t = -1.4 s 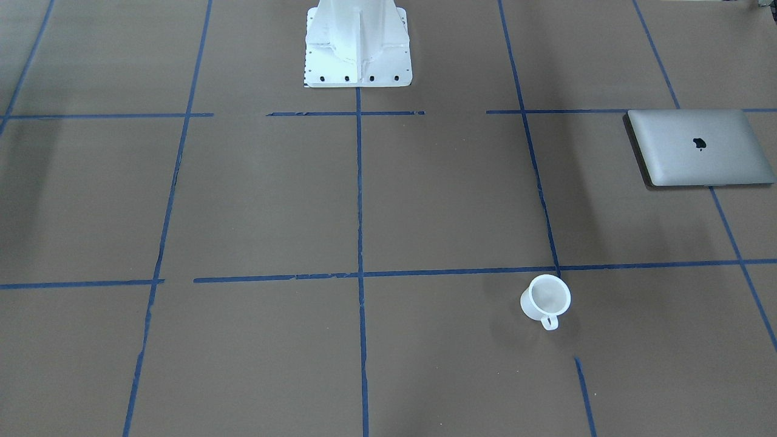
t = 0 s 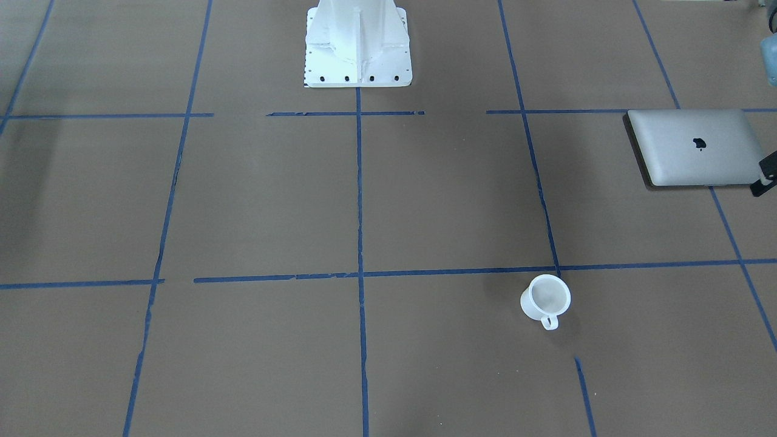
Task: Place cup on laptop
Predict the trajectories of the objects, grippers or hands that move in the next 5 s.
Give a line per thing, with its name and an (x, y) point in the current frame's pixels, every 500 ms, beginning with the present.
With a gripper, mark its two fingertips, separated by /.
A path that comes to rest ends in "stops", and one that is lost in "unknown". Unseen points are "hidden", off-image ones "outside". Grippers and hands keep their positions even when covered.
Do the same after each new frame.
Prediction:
white cup with handle: (545, 300) (545, 300) (545, 300) (545, 300) (545, 300) (545, 298) (545, 290) (548, 285) (590, 269) (648, 219) (715, 151)
robot's left gripper: outside/(754, 194) (696, 260)/(646, 252) (625, 296)/(577, 294) (588, 311)/(542, 312) (570, 311)/(527, 314) (565, 316)/(526, 318) (556, 317)/(532, 318) (548, 317)/(541, 318) (579, 318)/(572, 319) (670, 257)/(661, 257) (734, 180)/(725, 180)

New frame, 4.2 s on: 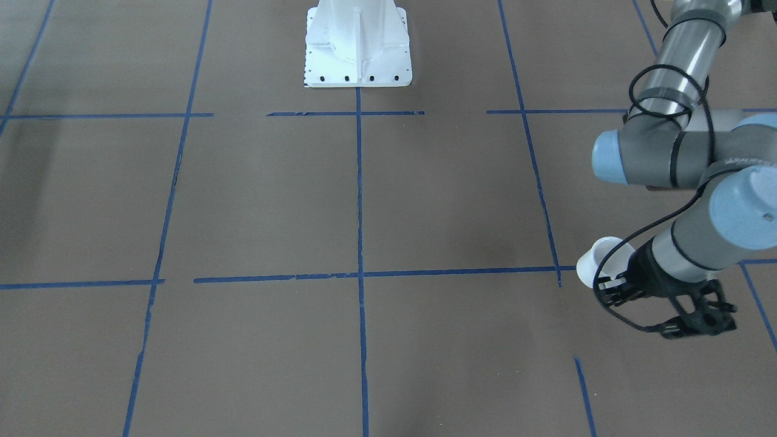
white cup with handle: (605, 263) (672, 195) (736, 130) (732, 132) (729, 134) (722, 135) (715, 135) stops
robot's left gripper: (607, 304)/(599, 305) (702, 227)/(693, 227) (736, 166)/(728, 165) (741, 159)/(734, 159) (736, 164)/(730, 164) (717, 163)/(712, 163) (717, 162)/(705, 161) (729, 160)/(696, 157) (733, 156)/(698, 149) outside/(769, 129) outside

